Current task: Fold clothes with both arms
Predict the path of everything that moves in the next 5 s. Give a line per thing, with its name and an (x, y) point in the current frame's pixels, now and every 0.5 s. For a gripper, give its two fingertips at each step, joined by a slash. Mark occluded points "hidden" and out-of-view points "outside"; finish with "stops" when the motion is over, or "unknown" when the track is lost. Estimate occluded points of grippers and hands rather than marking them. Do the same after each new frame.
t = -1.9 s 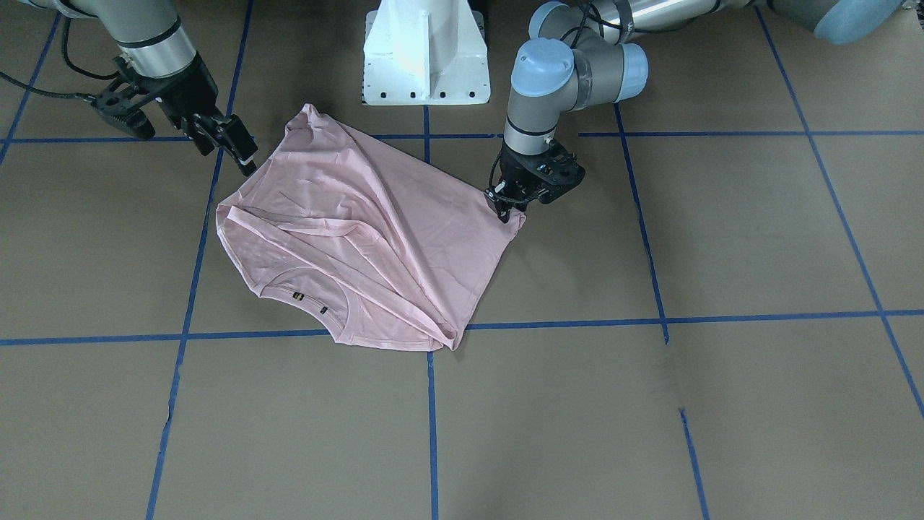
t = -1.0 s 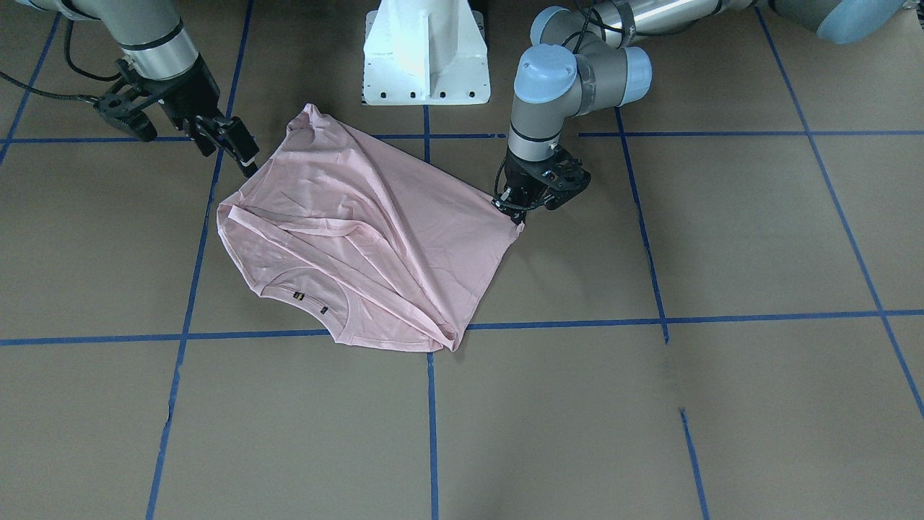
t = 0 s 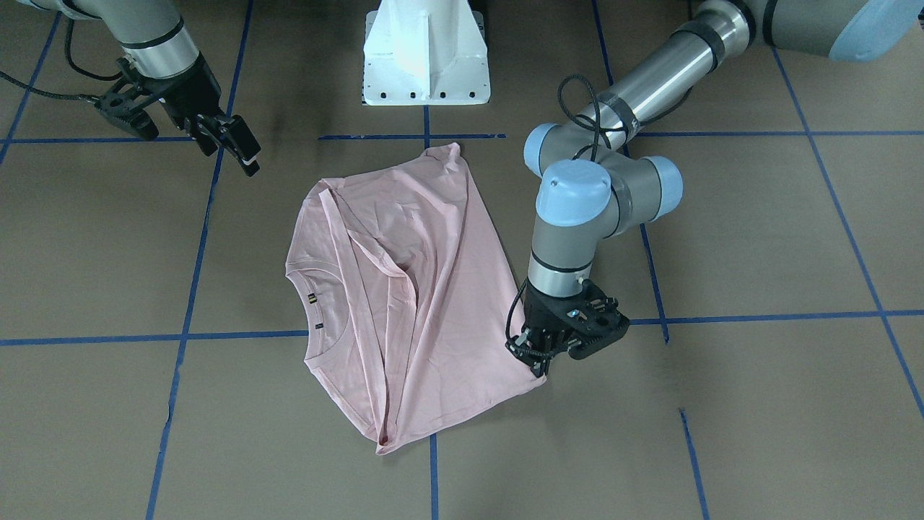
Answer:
pink T-shirt: (409, 298) (423, 320) stops
robot's left gripper: (538, 369)/(537, 370) (539, 425)/(538, 426) (551, 390)/(534, 395) (552, 376)/(534, 382) (551, 375)/(532, 380) (549, 374)/(530, 380) (548, 373)/(529, 379) (544, 371)/(525, 377) (542, 370)/(523, 376) (542, 369)/(523, 375) (536, 344)/(517, 350)
robot's right gripper: (253, 173)/(214, 155) (275, 172)/(235, 155) (344, 182)/(305, 167) (368, 197)/(332, 179) (363, 206)/(335, 188) (359, 216)/(335, 200) (360, 219)/(337, 202) (359, 217)/(337, 201) (359, 213)/(339, 200) (353, 205)/(352, 205) (354, 196)/(354, 196)

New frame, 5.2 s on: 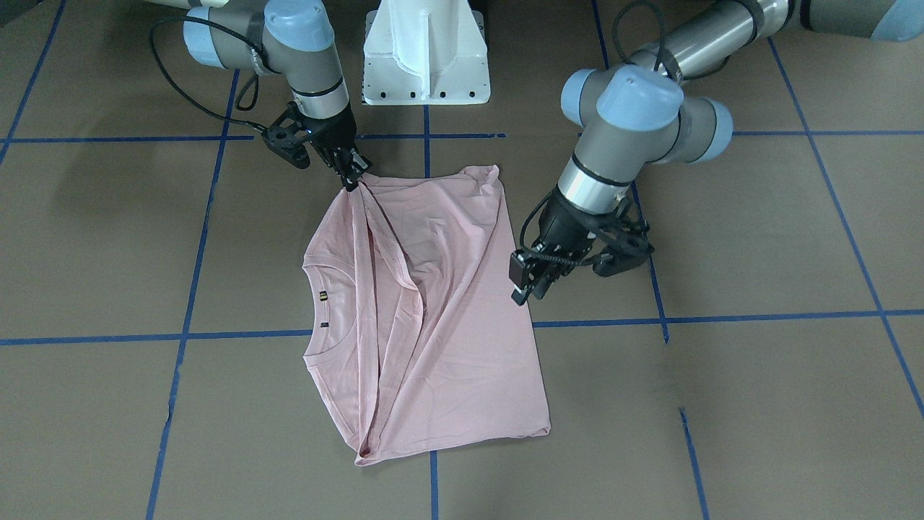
pink T-shirt: (422, 315) (419, 310) (416, 304) (415, 302) (415, 301) (413, 296) (405, 258) (401, 259) (401, 287) stops
robot's left gripper: (534, 300)/(516, 306) (523, 189)/(504, 195) (501, 156)/(484, 163) (494, 157)/(477, 165) (486, 170)/(479, 173) (479, 159)/(478, 160) (476, 102)/(476, 102) (491, 165)/(490, 165) (499, 252)/(498, 252) (535, 358)/(526, 361) (588, 356)/(542, 365)
robot's right gripper: (352, 190)/(352, 189) (345, 177)/(344, 176) (345, 176)/(344, 176) (345, 176)/(344, 176) (344, 176)/(344, 176) (344, 169)/(343, 168) (325, 121)/(324, 120) (321, 190)/(320, 190) (328, 271)/(328, 270) (329, 369)/(319, 362) (286, 406)/(248, 381)

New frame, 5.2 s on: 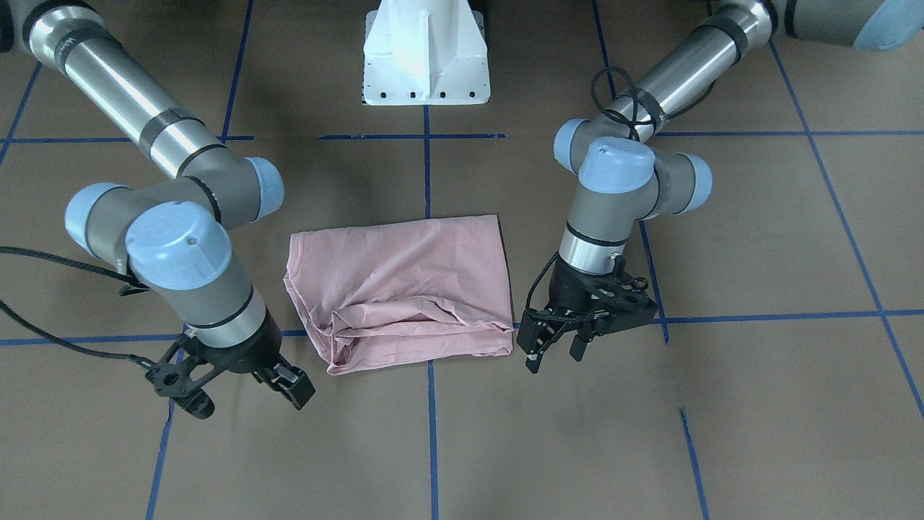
robot's left gripper: (626, 347)/(576, 351) (798, 329)/(741, 317) outside/(916, 255) outside outside outside outside outside stops
robot's right gripper: (248, 408)/(202, 381) (39, 408)/outside outside outside outside outside outside outside outside outside outside

